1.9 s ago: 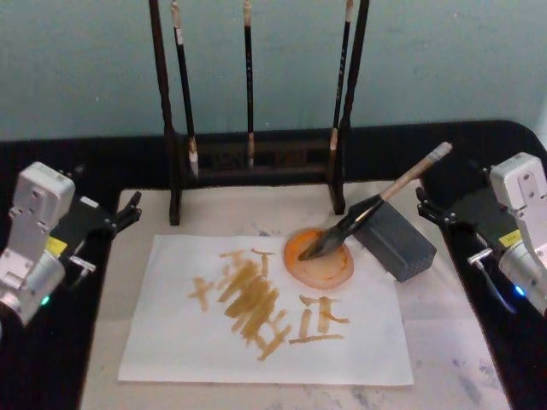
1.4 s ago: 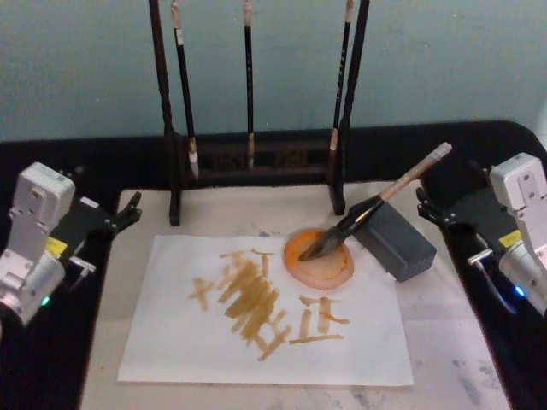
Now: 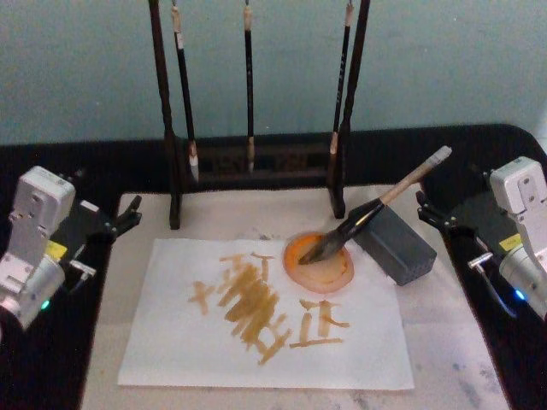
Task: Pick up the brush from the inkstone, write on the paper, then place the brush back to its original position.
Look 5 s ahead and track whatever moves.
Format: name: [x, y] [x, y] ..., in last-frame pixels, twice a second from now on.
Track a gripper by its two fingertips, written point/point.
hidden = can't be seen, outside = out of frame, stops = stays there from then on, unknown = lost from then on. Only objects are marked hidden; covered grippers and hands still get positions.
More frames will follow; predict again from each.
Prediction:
robot's right gripper: [419, 190]/[469, 162] [419, 190]/[469, 162] [419, 190]/[469, 162] [418, 191]/[468, 172] [412, 186]/[453, 188] [409, 171]/[442, 187] [399, 161]/[428, 181] [395, 158]/[422, 179] [394, 159]/[421, 180] [396, 161]/[418, 177] [403, 166]/[413, 173]

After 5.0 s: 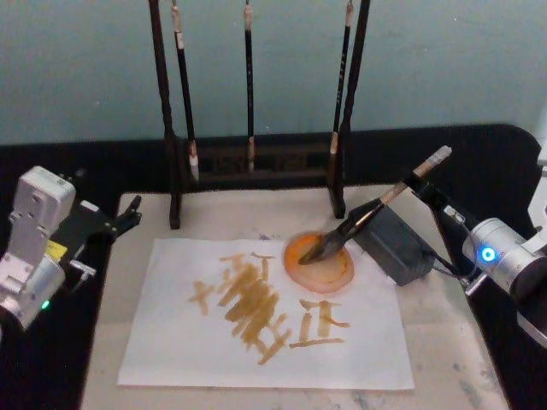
large calligraphy brush: [371, 208] [371, 209] [373, 198] [369, 166] [344, 142] [309, 151] [292, 169] [288, 180] [283, 191] [281, 199] [281, 202]
robot's right gripper: [403, 166]/[413, 173] [406, 168]/[411, 172] [405, 157]/[410, 160] [400, 120]/[406, 122] [358, 93]/[366, 91] [314, 109]/[322, 105] [292, 132]/[300, 126] [281, 148]/[289, 141] [275, 157]/[282, 150] [272, 162]/[280, 155] [273, 165]/[280, 158]

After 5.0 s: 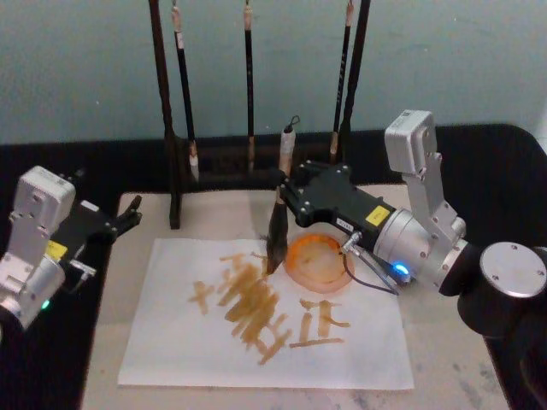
large calligraphy brush: [281, 202] [285, 203] [288, 191] [313, 160] [355, 143] [375, 161] [377, 186] [376, 202] [374, 206] [373, 210] [371, 214]
robot's right gripper: [273, 165]/[280, 158] [277, 169]/[284, 161] [280, 158]/[288, 150] [317, 115]/[325, 111] [397, 92]/[403, 94] [416, 124]/[419, 129] [420, 154]/[422, 160] [416, 168]/[418, 174] [413, 173]/[415, 179] [412, 178]/[415, 183] [412, 178]/[415, 184]

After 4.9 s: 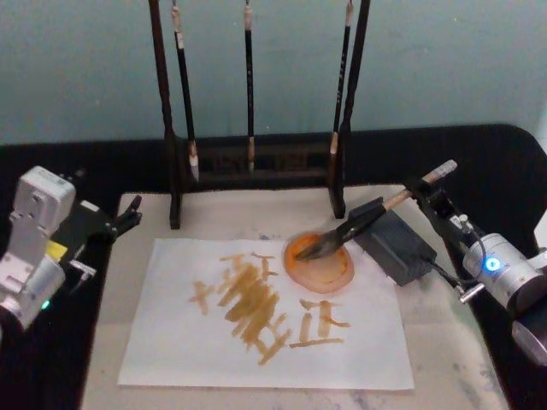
robot's right gripper: [412, 178]/[415, 184] [412, 178]/[415, 184] [411, 176]/[415, 186] [407, 168]/[418, 192] [405, 165]/[420, 196] [410, 169]/[427, 199] [421, 178]/[443, 205] [401, 162]/[442, 171] [381, 170]/[432, 161] [368, 188]/[420, 170] [365, 194]/[416, 174]

